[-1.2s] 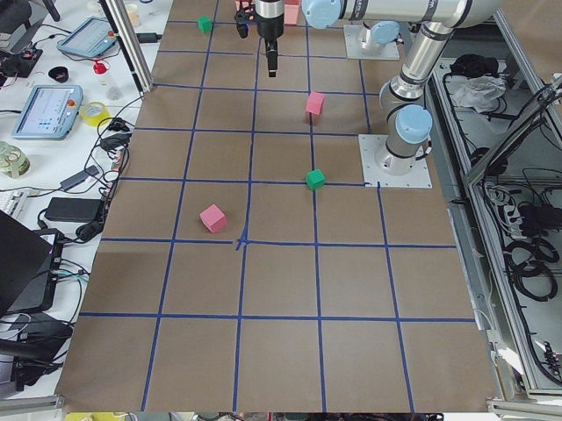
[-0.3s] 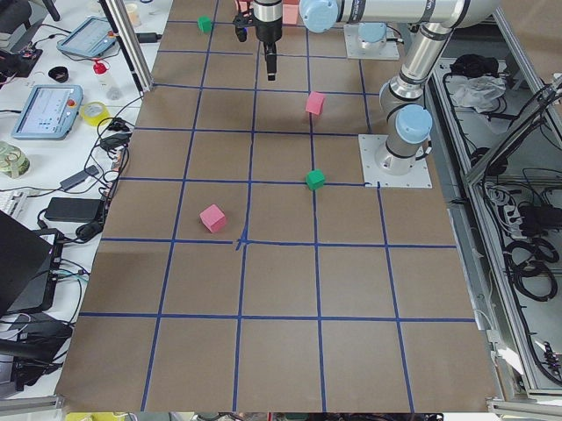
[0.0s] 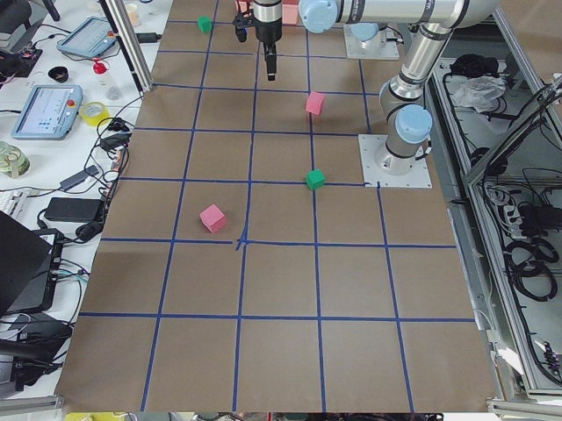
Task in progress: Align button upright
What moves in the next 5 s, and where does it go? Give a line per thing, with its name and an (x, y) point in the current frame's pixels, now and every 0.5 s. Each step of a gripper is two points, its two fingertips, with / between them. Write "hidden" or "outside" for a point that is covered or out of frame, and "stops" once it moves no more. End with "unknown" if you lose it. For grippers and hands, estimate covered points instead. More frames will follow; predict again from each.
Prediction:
robot's right gripper: outside outside (266, 4)/outside (266, 7)/outside (266, 8)/(266, 0) (266, 10)/(267, 2) (269, 12)/(270, 3) (271, 13)/(272, 5) (271, 9)/(271, 6) outside outside

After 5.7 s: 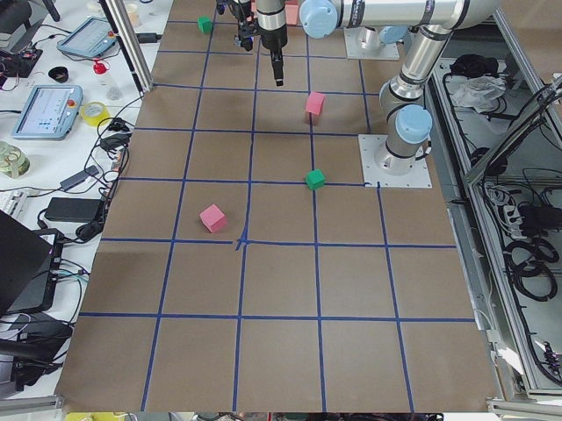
yellow-capped push button: (243, 40) (246, 68) (249, 82) (252, 88) stops
robot's left gripper: (280, 86)/(278, 68) (272, 85)/(271, 67) (268, 88)/(268, 70) (266, 88)/(267, 69) (267, 84)/(268, 65) (268, 80)/(269, 62) (271, 78)/(272, 61) (282, 65)/(284, 47) (295, 72)/(297, 55) (296, 80)/(299, 63) (293, 85)/(297, 69)
robot's right gripper: (245, 46)/(245, 42) (247, 76)/(248, 72) (250, 90)/(250, 86) (252, 93)/(252, 88) (255, 95)/(254, 89) (255, 90)/(253, 77) (253, 53)/(250, 41) (262, 8)/outside outside stops

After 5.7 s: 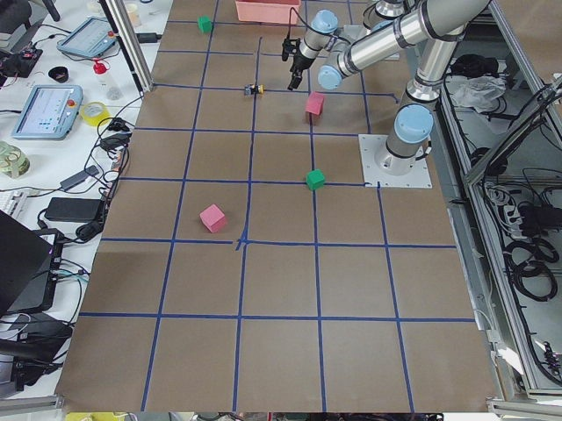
robot's left gripper: (290, 89)/(291, 73) (284, 89)/(283, 73) (279, 90)/(278, 76) (271, 89)/(270, 76) (263, 91)/(263, 78) (263, 94)/(263, 81) (262, 94)/(262, 83) (260, 95)/(260, 86) (258, 92)/(258, 87) (260, 92)/(260, 87) (264, 88)/(264, 84)

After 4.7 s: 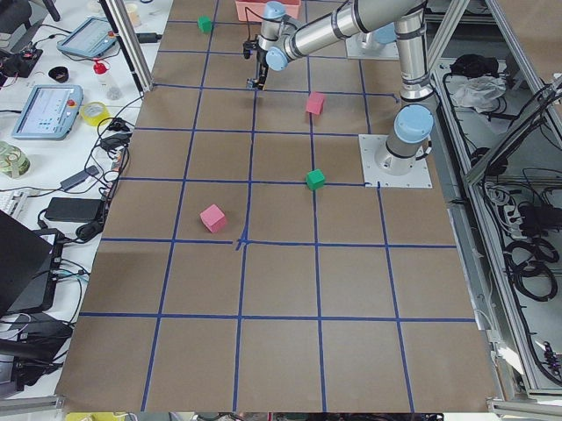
yellow-capped push button: (256, 83) (264, 82) (273, 80) (282, 78) (283, 86) (283, 94) (278, 96) stops
robot's left gripper: (260, 90)/(260, 85) (269, 90)/(269, 86) (281, 86)/(281, 82) (288, 80)/(289, 75) (292, 85)/(294, 79) (287, 98)/(289, 92) (274, 105)/(277, 99) (276, 101)/(280, 96) (280, 98)/(285, 94) stops

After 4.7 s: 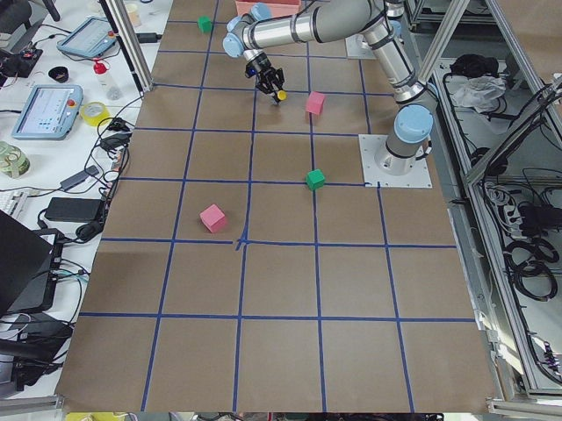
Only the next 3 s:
robot's left gripper: (279, 100)/(285, 97) (279, 101)/(284, 97) (273, 99)/(283, 92) (273, 90)/(287, 79) (266, 81)/(275, 69) (244, 78)/(245, 64) (231, 72)/(232, 56)

